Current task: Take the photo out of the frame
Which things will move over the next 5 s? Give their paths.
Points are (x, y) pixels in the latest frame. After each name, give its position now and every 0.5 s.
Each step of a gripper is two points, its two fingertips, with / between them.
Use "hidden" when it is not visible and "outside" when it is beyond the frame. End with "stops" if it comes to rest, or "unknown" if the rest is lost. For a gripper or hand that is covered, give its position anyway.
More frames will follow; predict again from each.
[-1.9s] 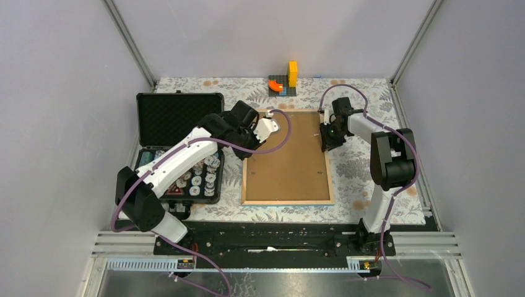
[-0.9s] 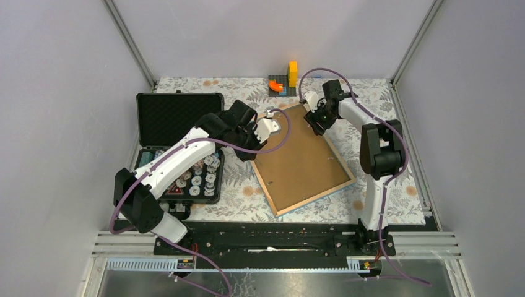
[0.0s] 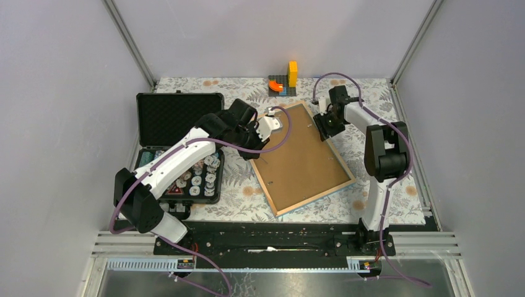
blue wooden picture frame: (299, 158) (299, 158) (312, 166) (304, 164) (286, 160) stops
brown backing board: (299, 158) (299, 158) (312, 166) (304, 164) (286, 160) stops
yellow-handled screwdriver: (260, 155) (260, 155) (260, 155) (264, 158) (275, 159) (312, 158) (328, 169) stops
robot's left gripper: (257, 154)/(258, 157) (257, 154)/(258, 156) (257, 154)/(258, 156) (259, 156)/(261, 158) (267, 155)/(268, 157) (309, 151)/(310, 154) (321, 165)/(322, 167) (326, 170)/(327, 173) (327, 166)/(328, 169) (327, 165)/(329, 167) (326, 160)/(328, 163)
robot's right gripper: (322, 140)/(331, 136) (327, 139)/(327, 138) (335, 136)/(335, 135) (304, 124)/(304, 123) (305, 113)/(317, 104) (341, 137)/(355, 139) (338, 146)/(348, 149) (339, 153)/(344, 154) stops

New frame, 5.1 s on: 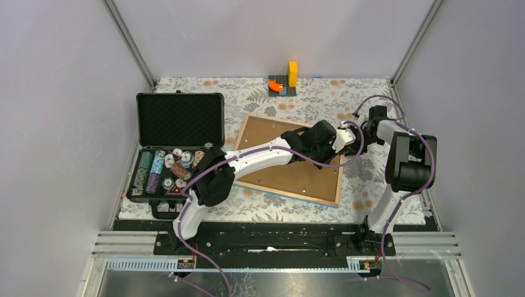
blue wooden picture frame: (286, 160) (286, 160) (286, 160) (286, 160) (286, 160) (287, 160) (293, 160) (301, 160) (307, 160) stops
brown backing board: (286, 160) (286, 160) (286, 160) (286, 160) (286, 160) (287, 160) (293, 160) (301, 160) (307, 160) stops
yellow-handled screwdriver: (329, 166) (329, 166) (330, 168) (329, 169) (319, 162) (273, 138) hidden hidden hidden hidden (227, 162)
robot's left gripper: (326, 160)/(328, 163) (329, 163)/(330, 166) (328, 163)/(329, 166) (326, 164)/(327, 166) (317, 161)/(319, 164) (280, 123)/(282, 126) (229, 130)/(232, 132) (228, 131)/(230, 132) (232, 148)/(234, 150) (230, 161)/(236, 168) (240, 159)/(248, 168)
robot's right gripper: (340, 153)/(343, 154) (340, 153)/(343, 154) (340, 153)/(343, 154) (340, 153)/(343, 154) (340, 153)/(343, 154) (340, 153)/(344, 154) (348, 153)/(352, 154) (355, 153)/(358, 154) (361, 152)/(364, 153) stops

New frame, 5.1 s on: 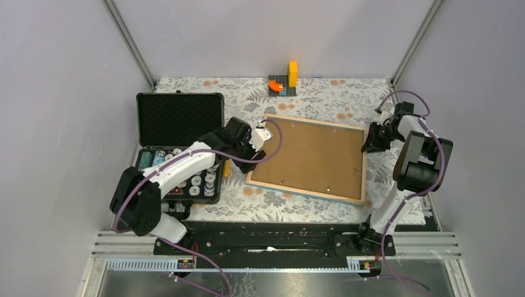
blue wooden picture frame: (308, 160) (307, 159) (306, 159) (305, 158) (306, 157) (306, 156) (306, 155) (307, 153) (313, 145) (312, 127) (308, 112)
brown backing board: (308, 159) (307, 159) (306, 158) (305, 157) (306, 156) (306, 156) (306, 154) (307, 152) (313, 144) (312, 126) (308, 112)
robot's left gripper: (246, 156)/(255, 169) (281, 166)/(282, 187) (301, 192)/(297, 213) (301, 184)/(302, 196) (301, 182)/(301, 184) (301, 174)/(302, 180) (304, 176)/(304, 178) (306, 174)/(306, 177) (310, 161)/(311, 164) (307, 136)/(309, 141) (300, 122)/(303, 127)
robot's right gripper: (363, 150)/(366, 151) (363, 145)/(366, 146) (362, 145)/(365, 146) (361, 146)/(365, 147) (362, 145)/(365, 146) (363, 143)/(367, 144) (363, 145)/(366, 146) (359, 135)/(375, 140) (381, 105)/(401, 111) (388, 99)/(407, 107) (390, 99)/(409, 107)

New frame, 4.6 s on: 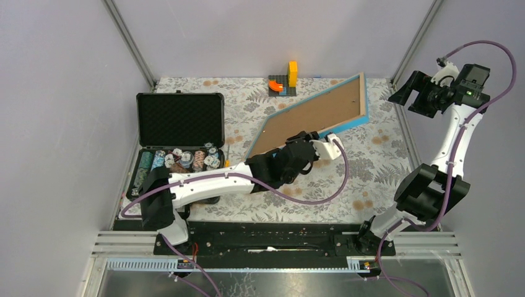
blue wooden picture frame: (310, 122) (308, 108) (309, 112) (302, 121) (296, 129) (296, 129) (297, 131) (297, 131) (297, 131) (292, 130) (296, 125)
brown backing board: (310, 121) (308, 108) (309, 112) (302, 120) (296, 128) (296, 128) (297, 130) (297, 130) (297, 130) hidden hidden
robot's left gripper: (304, 133)/(307, 138) (300, 122)/(303, 126) (300, 126)/(302, 131) (294, 136)/(295, 141) (294, 136)/(294, 142) (298, 140)/(298, 145) (300, 141)/(300, 146) (302, 142)/(302, 147) (303, 142)/(303, 148) (295, 130)/(300, 152) (275, 114)/(287, 137)
robot's right gripper: (390, 99)/(409, 107) (389, 100)/(408, 108) (388, 103)/(408, 109) (383, 112)/(405, 102) (359, 171)/(374, 146) (360, 161)/(375, 135) (356, 153)/(367, 126) (344, 157)/(347, 133) (342, 145)/(342, 140) (343, 144)/(344, 138) (344, 136)/(347, 131)

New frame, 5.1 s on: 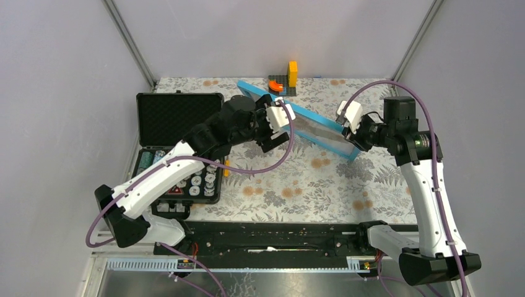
blue wooden picture frame: (299, 123) (298, 129) (297, 134) (298, 136) (302, 135) hidden (319, 132) (323, 129) (310, 146) (305, 149) (304, 151)
hot air balloon photo: (299, 125) hidden hidden hidden hidden hidden (319, 134) (321, 130) (309, 147) (305, 150) (304, 152)
robot's left gripper: (273, 113)/(284, 136) (266, 106)/(267, 131) (275, 120)/(274, 127) (276, 127)/(274, 132) (278, 126)/(277, 132) (278, 126)/(277, 133) (268, 87)/(272, 113) (250, 94)/(258, 120) (243, 119)/(255, 142) (242, 130)/(256, 150) (243, 135)/(257, 153)
robot's right gripper: (345, 138)/(348, 132) (351, 151)/(353, 145) (352, 153)/(354, 147) (345, 158)/(353, 135) (325, 150)/(330, 126) (323, 140)/(324, 134) (319, 129)/(322, 123) (336, 116)/(340, 114) (333, 140)/(335, 142) (336, 149)/(337, 152) (336, 152)/(337, 155)

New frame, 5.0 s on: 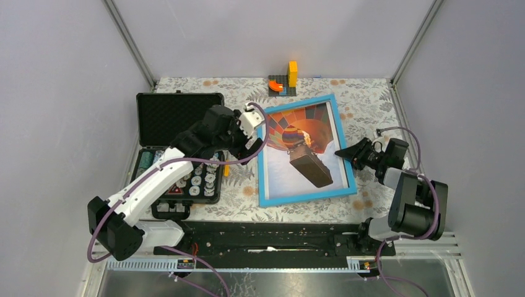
blue wooden picture frame: (304, 151) (305, 160) (304, 162) (304, 162) (306, 162) (306, 162) (301, 160) (301, 160) (307, 161) (312, 160) (318, 160)
robot's left gripper: (243, 135)/(257, 153) (244, 134)/(259, 150) (248, 140)/(265, 149) (249, 150)/(262, 153) (254, 152)/(265, 155) (256, 152)/(267, 155) (261, 152)/(263, 152) (261, 149)/(264, 150) (266, 150)/(269, 150) (271, 150)/(274, 151) (264, 144)/(270, 145)
robot's right gripper: (336, 152)/(338, 155) (342, 155)/(353, 170) (346, 144)/(362, 152) (340, 158)/(352, 160) (341, 159)/(347, 160) (342, 159)/(351, 159) (339, 160)/(344, 160) (339, 161)/(344, 161) (344, 161)/(349, 161) (349, 160)/(354, 160) (354, 158)/(358, 159)

